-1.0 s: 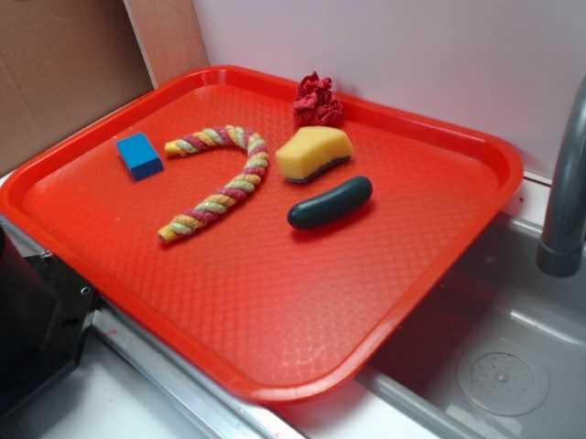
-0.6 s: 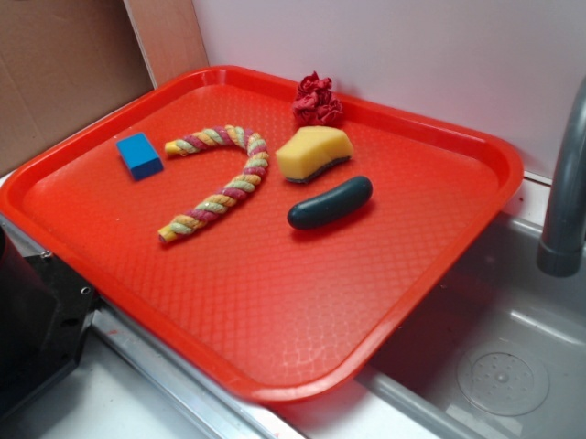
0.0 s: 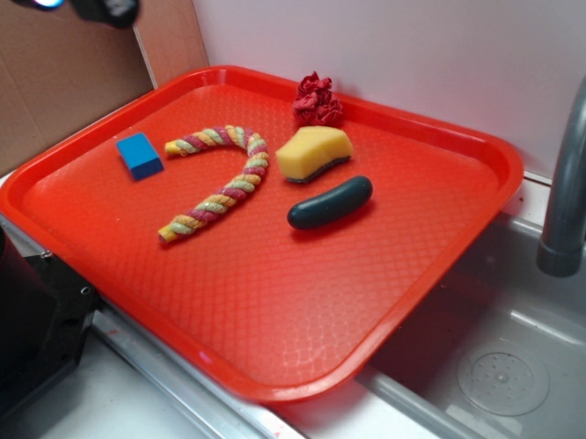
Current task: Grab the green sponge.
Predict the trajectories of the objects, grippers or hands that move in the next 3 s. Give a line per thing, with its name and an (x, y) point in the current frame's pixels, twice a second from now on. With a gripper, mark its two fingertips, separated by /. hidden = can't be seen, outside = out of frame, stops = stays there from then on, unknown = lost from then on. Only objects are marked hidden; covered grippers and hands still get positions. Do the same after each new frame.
yellow sponge with dark green pad: (314, 154) (314, 154) (314, 154) (314, 154) (310, 153) (266, 120) (224, 87)
robot's right gripper: (66, 9)/(127, 19) (171, 60)/(239, 63) (237, 117)/(301, 126) (281, 145)/(336, 159) (300, 153)/(331, 162) (268, 120)/(293, 130) (185, 81)/(210, 88)

